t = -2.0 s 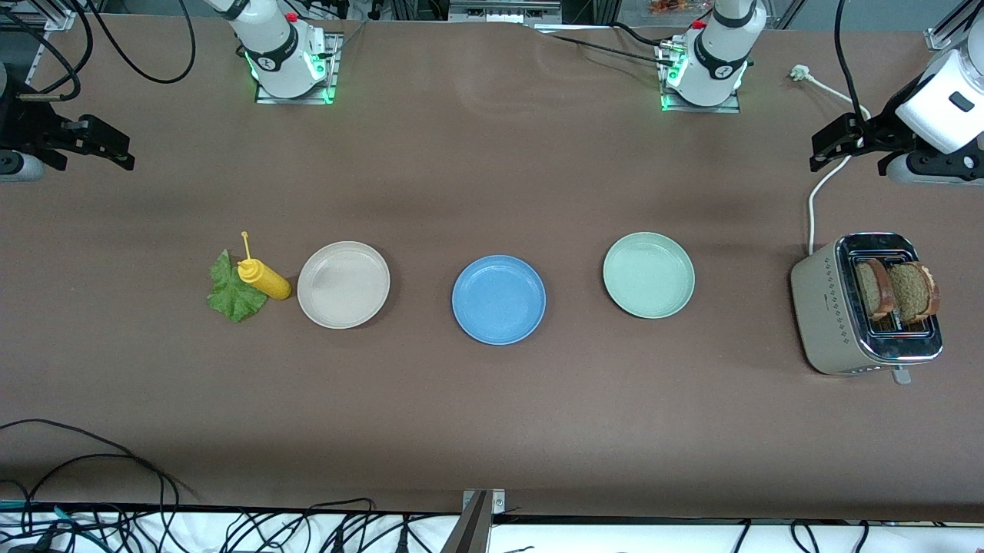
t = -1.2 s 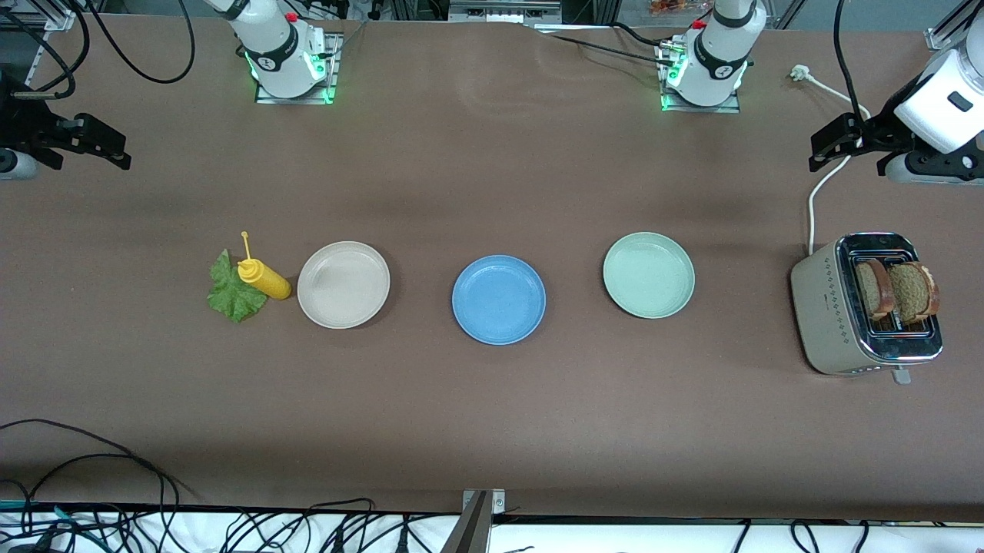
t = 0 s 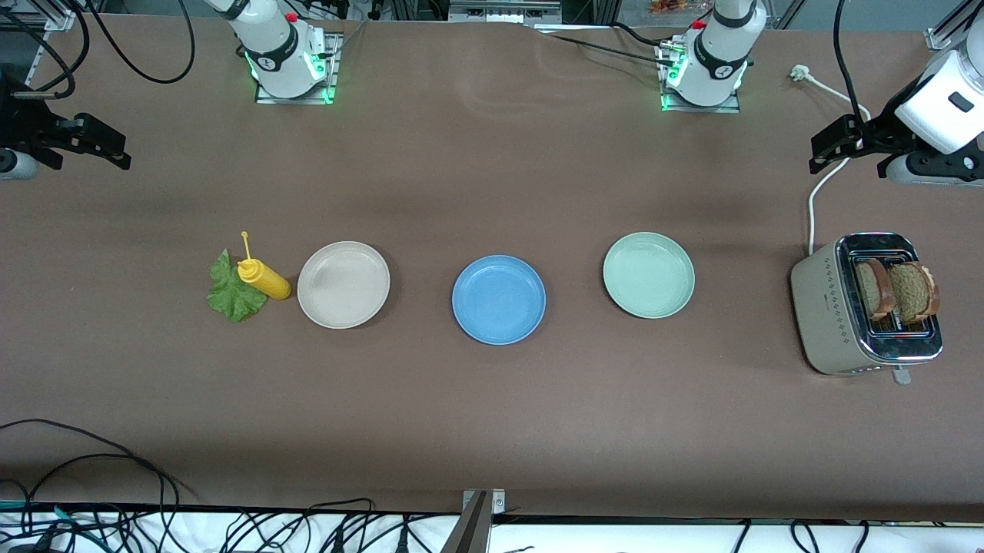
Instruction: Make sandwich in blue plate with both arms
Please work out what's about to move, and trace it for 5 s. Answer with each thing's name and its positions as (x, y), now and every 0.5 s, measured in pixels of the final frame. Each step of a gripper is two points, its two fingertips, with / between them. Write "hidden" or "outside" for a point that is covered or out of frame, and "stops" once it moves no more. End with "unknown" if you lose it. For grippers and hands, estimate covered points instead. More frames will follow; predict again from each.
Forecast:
robot's left gripper: (814, 167)/(877, 171) (816, 170)/(879, 174) (820, 176)/(883, 179) (822, 180)/(885, 183) (821, 183)/(885, 186) (823, 187)/(886, 190) (854, 218)/(914, 215) (874, 262)/(930, 253) (865, 288)/(917, 278) (861, 303)/(911, 294) (855, 307)/(901, 298)

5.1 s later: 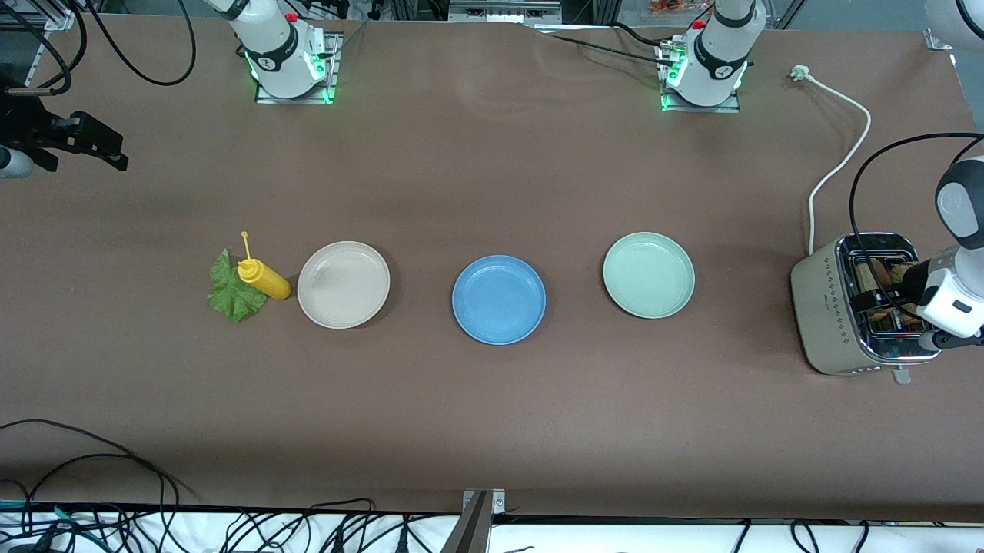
slice of brown bread: (867, 289) (867, 289) (868, 289) (873, 291) (874, 288) (843, 278) (756, 258) (666, 245) (572, 243) (516, 255) (489, 274)
robot's left gripper: (855, 306)/(898, 298) (871, 301)/(881, 300) (875, 300)/(882, 299) (893, 298)/(898, 297) (900, 295)/(906, 295) (874, 281)/(879, 281) (773, 260)/(778, 260) (670, 241)/(675, 241) (580, 247)/(584, 247) (522, 259)/(526, 259) (496, 275)/(499, 274)

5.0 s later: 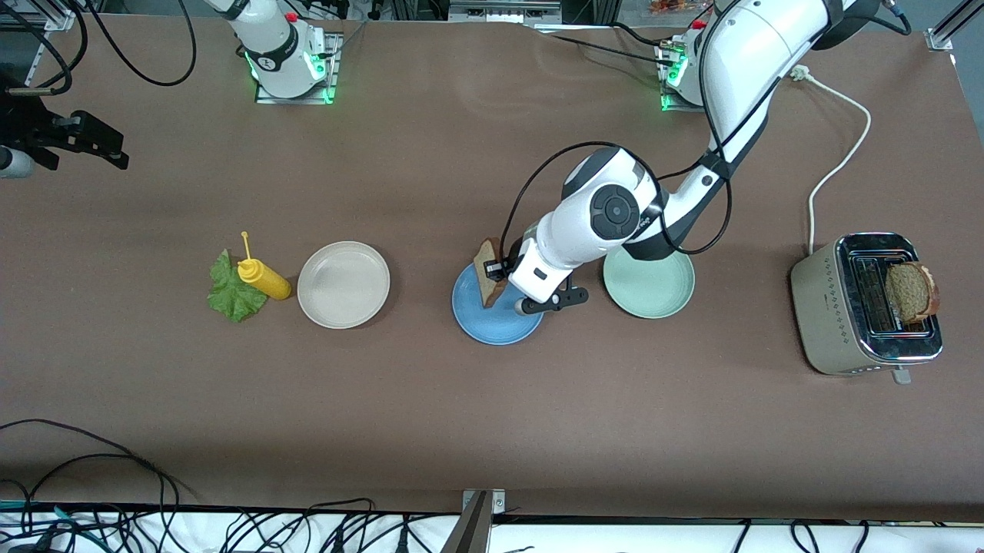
slice of brown bread: (489, 273) (492, 286) (495, 293) (500, 296) (505, 298) stops
robot's left gripper: (496, 275)/(500, 274) (495, 288)/(499, 287) (497, 293)/(505, 292) (498, 301)/(535, 301) (519, 286)/(566, 284) (566, 255)/(618, 247) (633, 216)/(691, 204) (732, 189)/(794, 183) (790, 166)/(853, 163) (795, 159)/(857, 156) (797, 161)/(859, 159)
robot's right gripper: (58, 164)/(123, 163) (59, 163)/(123, 163) (59, 163)/(123, 162) (59, 163)/(123, 162) (59, 163)/(123, 162) (59, 163)/(123, 162) (72, 161)/(134, 161) (100, 195)/(157, 195) (101, 235)/(152, 238) (148, 257)/(193, 260) (175, 271)/(216, 274)

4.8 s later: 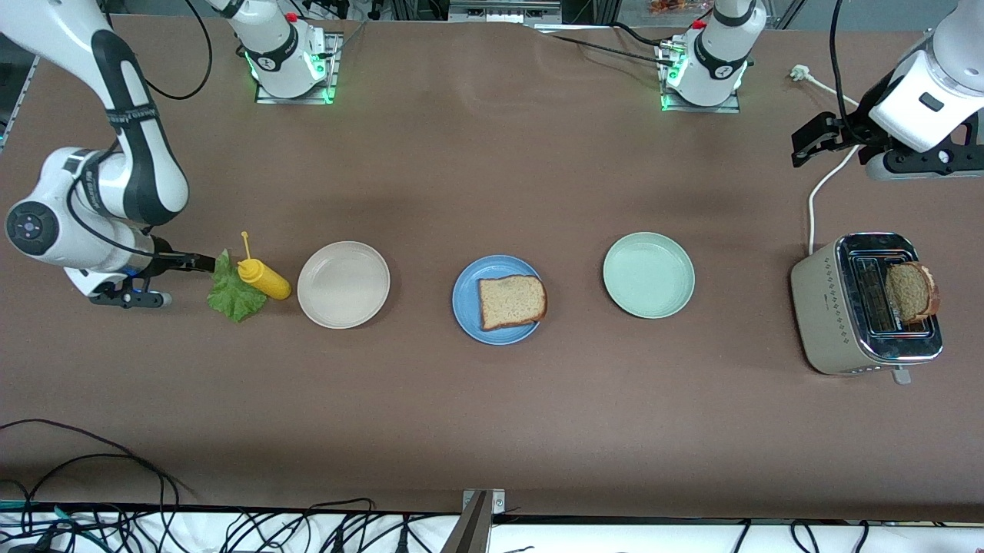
green lettuce leaf: (235, 287) (235, 287) (233, 286) (226, 286) (193, 291) (146, 282) (194, 264) (304, 253) (370, 256) (430, 260) (490, 265)
robot's right gripper: (167, 265)/(209, 268) (185, 276)/(225, 278) (207, 288)/(244, 292) (220, 295)/(231, 296) (190, 309)/(194, 310) (137, 296)/(141, 297) (186, 284)/(191, 286) (287, 271)/(291, 273) (404, 282)/(408, 285) (462, 287)/(465, 290) (492, 277)/(495, 279)

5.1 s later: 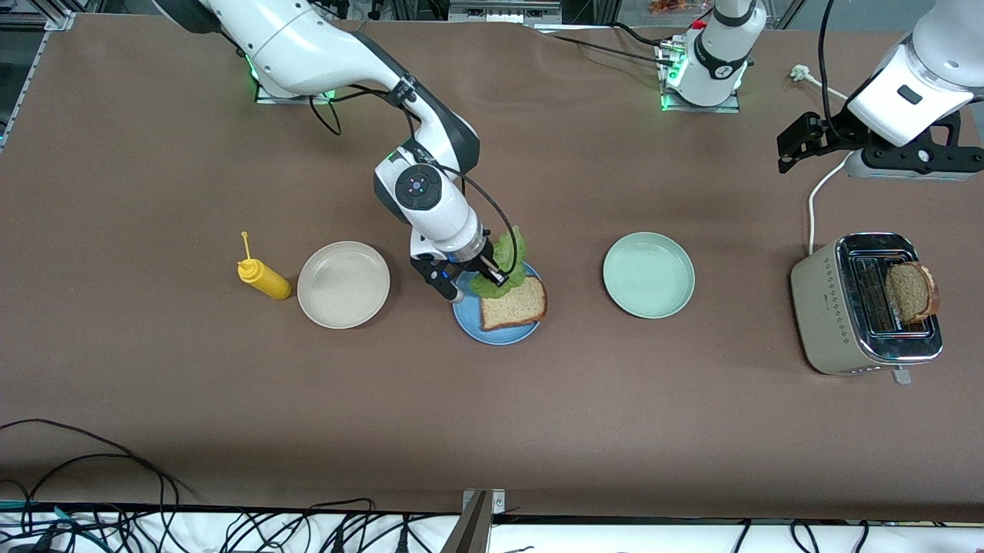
green lettuce leaf: (500, 266) (498, 279) (495, 292) (494, 303) (493, 310) (485, 314) stops
robot's left gripper: (783, 167)/(846, 170) (771, 164)/(835, 168) (765, 163)/(829, 167) (766, 164)/(829, 167) (759, 163)/(822, 165) (749, 161)/(813, 158) (757, 162)/(822, 157) (756, 162)/(820, 157) (753, 162)/(817, 156) (753, 161)/(817, 156) (746, 160)/(809, 153)
robot's right gripper: (493, 278)/(496, 281) (492, 291)/(495, 293) (488, 304)/(491, 307) (490, 315)/(493, 318) (484, 309)/(498, 325) (478, 296)/(503, 323) (481, 283)/(509, 310) (452, 296)/(478, 327) (382, 328)/(402, 365) (333, 334)/(351, 373) (294, 333)/(312, 373)

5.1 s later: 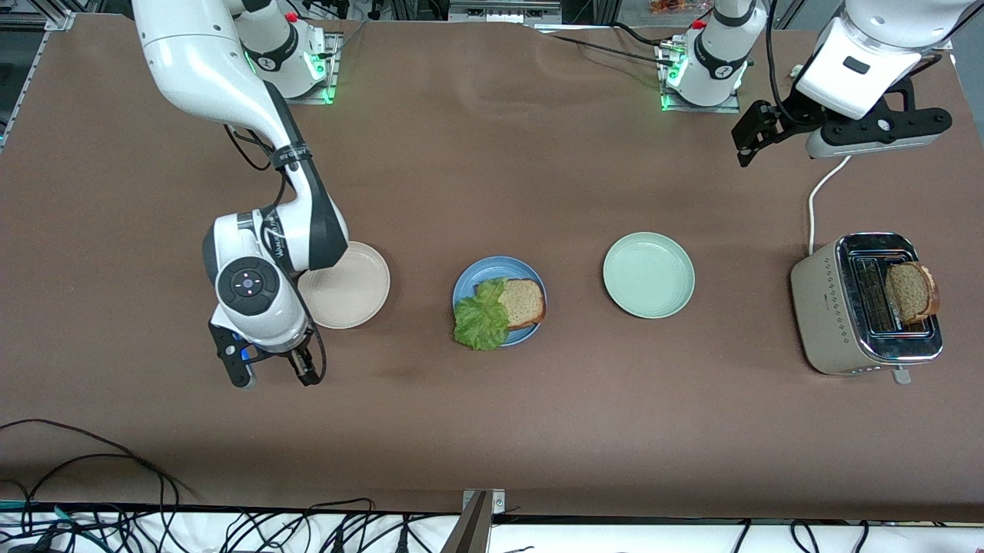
robot's left gripper: (743, 160)/(807, 153) (738, 159)/(801, 151) (736, 162)/(799, 155) (736, 166)/(799, 158) (740, 167)/(803, 160) (741, 168)/(803, 159) (741, 168)/(804, 159) (740, 167)/(802, 159) (736, 166)/(799, 158) (738, 175)/(800, 166) (783, 226)/(840, 216)
robot's right gripper: (289, 332)/(307, 373) (246, 319)/(270, 359) (185, 308)/(214, 346) (162, 301)/(192, 332) (198, 280)/(222, 309) (211, 268)/(230, 299) (224, 274)/(237, 307) (239, 274)/(249, 309) (256, 275)/(266, 311) (263, 272)/(274, 307) (275, 281)/(278, 297)

